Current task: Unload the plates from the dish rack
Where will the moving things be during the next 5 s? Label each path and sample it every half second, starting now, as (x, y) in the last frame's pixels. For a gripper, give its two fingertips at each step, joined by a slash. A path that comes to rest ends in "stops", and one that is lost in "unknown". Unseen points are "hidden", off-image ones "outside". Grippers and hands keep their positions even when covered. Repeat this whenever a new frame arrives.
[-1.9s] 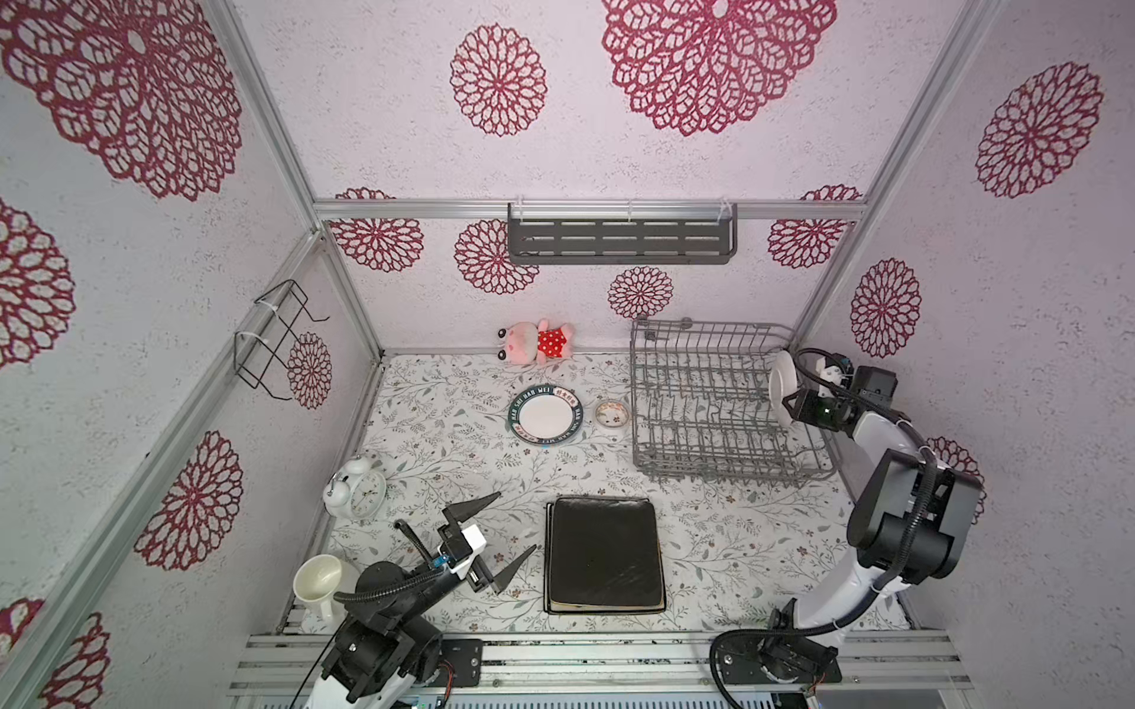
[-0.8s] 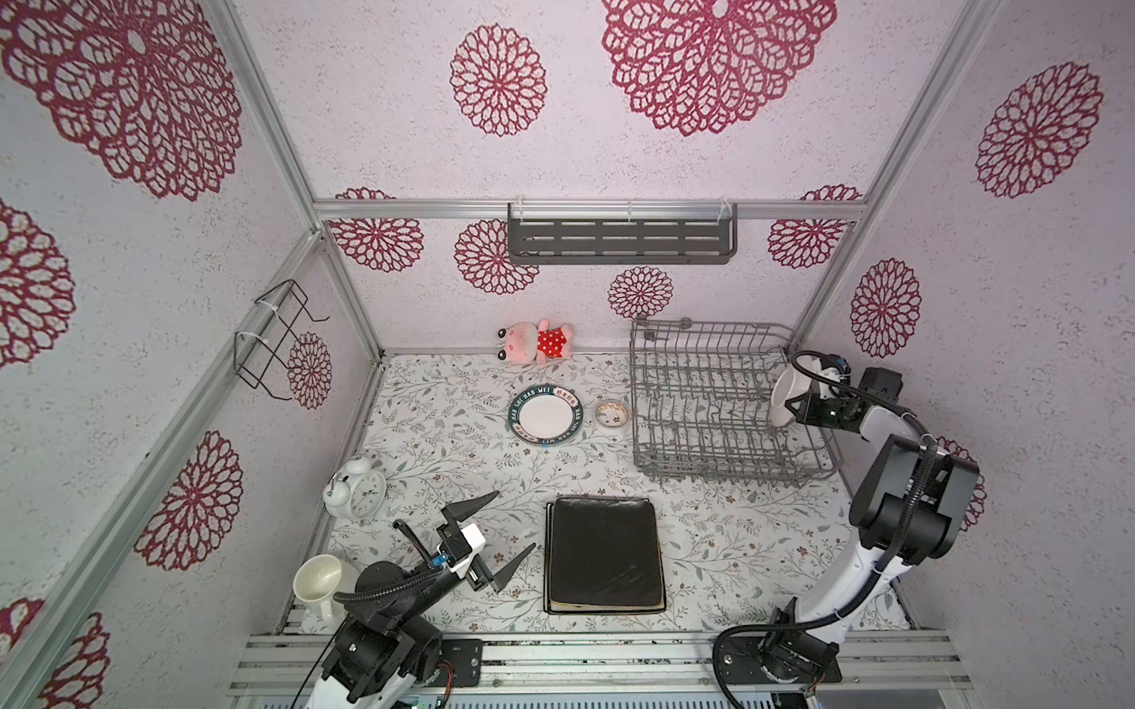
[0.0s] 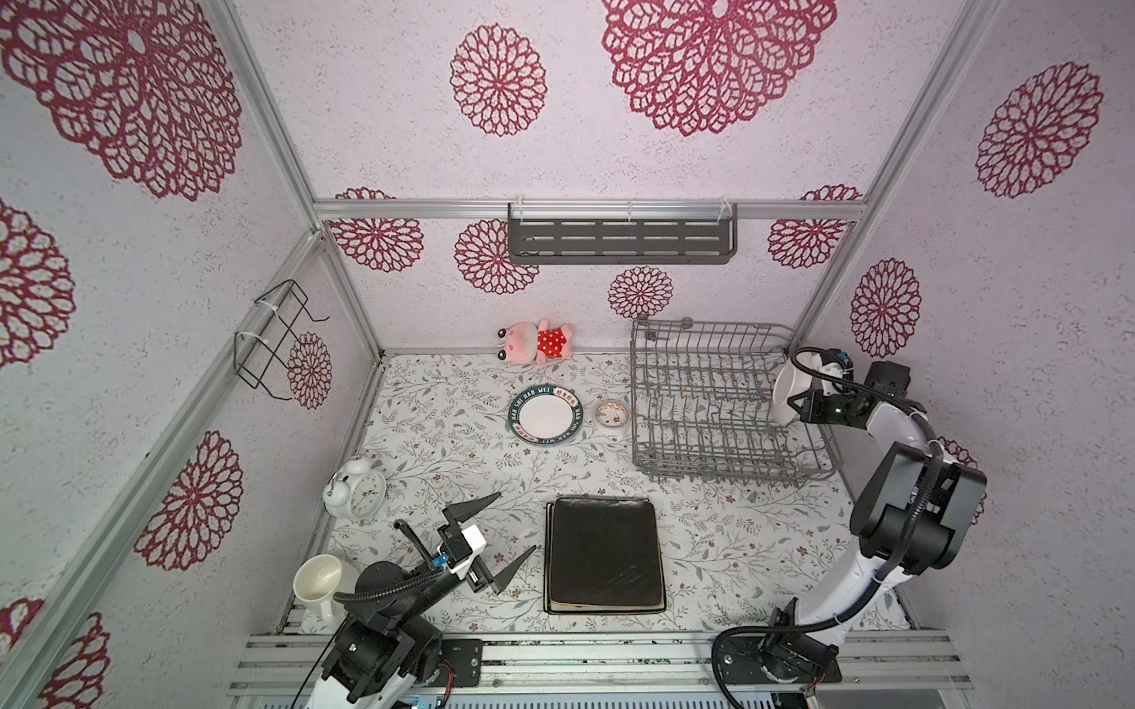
white plate with green lettered rim: (793, 388) (787, 347) (663, 330) (573, 375) (556, 393) (543, 408) stops
robot's right gripper: (790, 400)/(792, 400) (781, 368)/(783, 367) (679, 364)/(680, 362) (598, 399)/(598, 396) (575, 417)/(574, 415) (566, 421)/(565, 419) (566, 423)/(565, 421) (567, 429)/(563, 420) (566, 434)/(559, 419) (564, 440)/(557, 422) (566, 445)/(559, 426)

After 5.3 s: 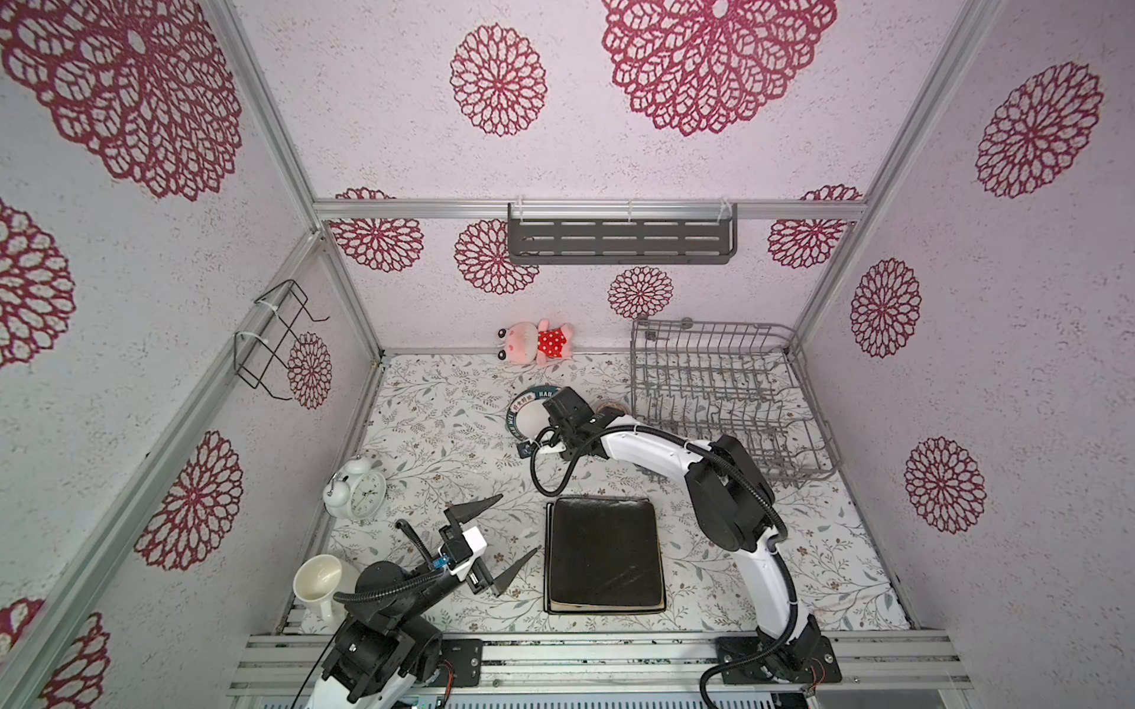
robot's left gripper: (502, 496)/(535, 547) (501, 496)/(534, 547) (501, 496)/(534, 547) (501, 496)/(534, 547) (501, 496)/(534, 547) (498, 492)/(533, 540) (484, 475)/(526, 509) (411, 432)/(465, 428) (361, 454)/(408, 434) (384, 443)/(428, 430) (390, 437)/(434, 427)
robot's right gripper: (567, 441)/(560, 422) (568, 442)/(562, 423) (567, 440)/(562, 420) (567, 438)/(562, 416) (573, 448)/(566, 409) (581, 404)/(590, 358) (678, 391)/(728, 359) (729, 432)/(781, 431) (745, 471)/(793, 480) (732, 465)/(777, 470) (729, 457)/(774, 461)

